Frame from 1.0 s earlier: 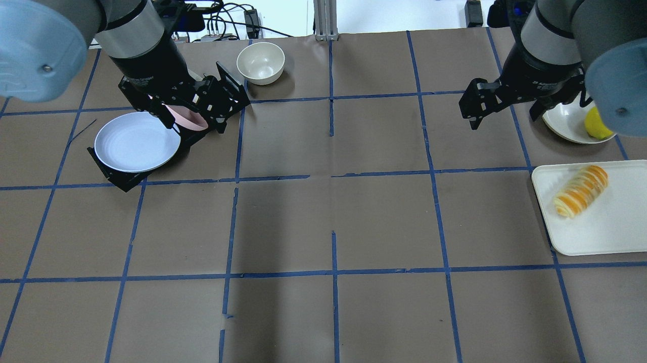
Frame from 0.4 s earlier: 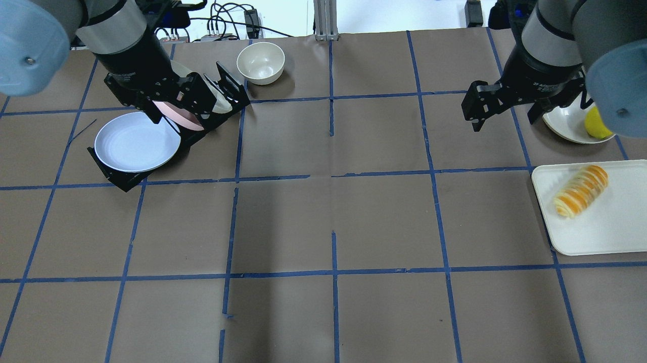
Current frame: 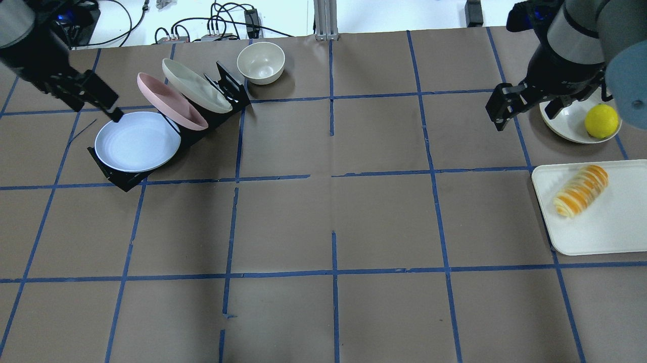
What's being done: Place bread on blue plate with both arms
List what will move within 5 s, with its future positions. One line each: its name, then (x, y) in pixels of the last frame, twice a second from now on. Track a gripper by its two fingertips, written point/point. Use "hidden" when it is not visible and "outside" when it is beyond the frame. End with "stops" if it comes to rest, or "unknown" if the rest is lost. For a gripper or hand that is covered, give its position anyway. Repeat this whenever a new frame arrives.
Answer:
blue plate: (137, 141) (137, 141) (137, 141) (137, 141) (137, 141) (137, 141) (128, 132) (108, 126) (133, 130) (201, 140) (303, 155)
striped bread roll: (581, 191) (581, 191) (581, 191) (581, 191) (581, 191) (584, 195) (585, 199) (587, 186) (574, 155) (545, 121) (498, 123)
robot's left gripper: (82, 108)/(118, 118) (44, 109)/(71, 119) (67, 100)/(90, 108) (102, 114)/(121, 119) (111, 121)/(129, 125) (117, 120)/(121, 121) (102, 110)/(103, 111) (77, 105)/(78, 105) (78, 108)/(80, 108) (159, 126)/(161, 126) (248, 144)/(250, 144)
robot's right gripper: (499, 127)/(546, 117) (556, 148)/(599, 142) (573, 160)/(612, 160) (573, 171)/(605, 173) (569, 174)/(601, 176) (572, 183)/(606, 186) (573, 193)/(604, 197) (586, 187)/(593, 187) (587, 152)/(592, 152) (541, 117)/(545, 116) (497, 122)/(501, 121)

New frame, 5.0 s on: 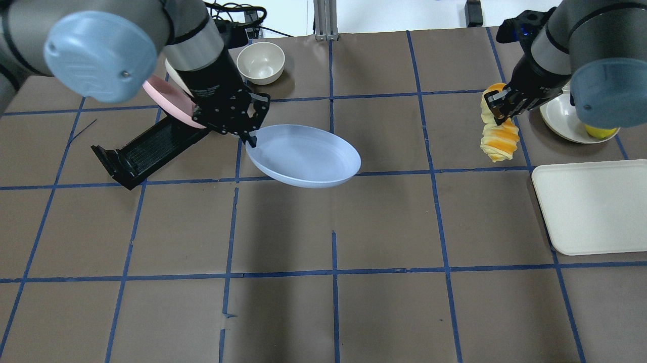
blue plate: (303, 155) (346, 174) (341, 203) stops
striped bread roll: (498, 123) (448, 131) (428, 138) (400, 162) (372, 185) (347, 207) stops
robot's left gripper: (248, 144)/(250, 144) (295, 160)/(297, 160) (284, 157)/(312, 152) (222, 131)/(263, 130) (154, 107)/(194, 105) (128, 91)/(173, 88) (125, 94)/(170, 90) (119, 106)/(165, 104) (130, 111)/(175, 110) (142, 117)/(186, 114) (139, 114)/(185, 112)
robot's right gripper: (497, 122)/(501, 121) (444, 130)/(448, 129) (425, 136)/(430, 135) (388, 148)/(392, 147) (354, 176)/(358, 175) (344, 201)/(348, 199) (340, 208)/(344, 206) (333, 211)/(349, 204) (324, 200)/(359, 185) (346, 147)/(386, 135) (399, 121)/(448, 111)

